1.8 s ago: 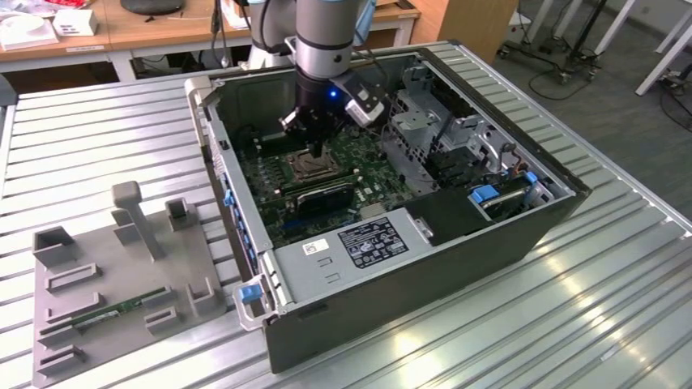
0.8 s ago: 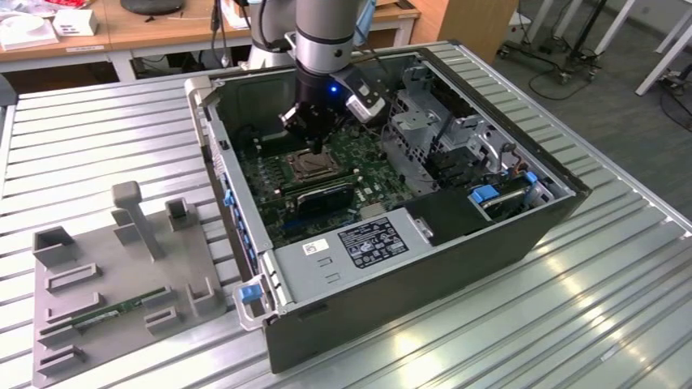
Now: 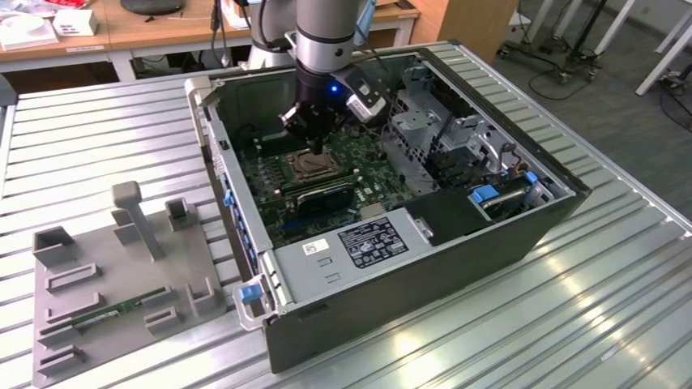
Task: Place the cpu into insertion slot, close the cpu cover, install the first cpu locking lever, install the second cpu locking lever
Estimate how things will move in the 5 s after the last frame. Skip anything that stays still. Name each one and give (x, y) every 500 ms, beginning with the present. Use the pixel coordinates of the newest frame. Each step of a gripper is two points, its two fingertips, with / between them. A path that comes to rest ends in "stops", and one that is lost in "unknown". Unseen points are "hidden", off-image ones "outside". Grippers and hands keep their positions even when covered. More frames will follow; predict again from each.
gripper: (316, 152)/(315, 152) (317, 154)/(317, 154) (318, 156)/(318, 156) (320, 159)/(320, 159) (320, 160)/(320, 160) (320, 161)/(320, 161) (317, 163)/(316, 163) (312, 164)/(312, 164) (311, 166)/(310, 166) (307, 168)/(307, 168) (305, 171)/(305, 171)

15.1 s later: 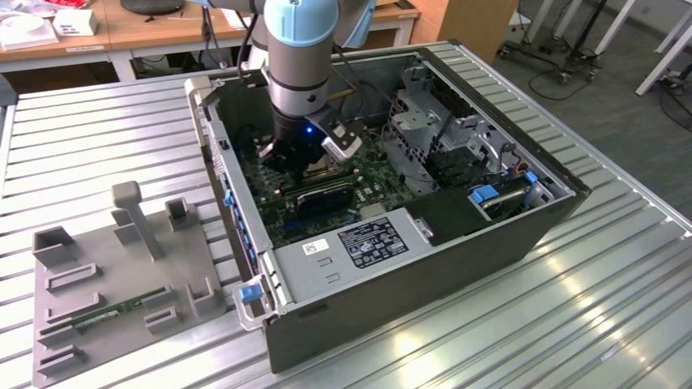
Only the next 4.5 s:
gripper: (297, 181)/(297, 181) (296, 181)/(296, 181) (295, 182)/(295, 182) (294, 182)/(294, 182) (294, 182)/(294, 182) (295, 180)/(294, 180) (295, 179)/(295, 179) (295, 178)/(295, 178) (301, 176)/(301, 177) (309, 174)/(309, 174)

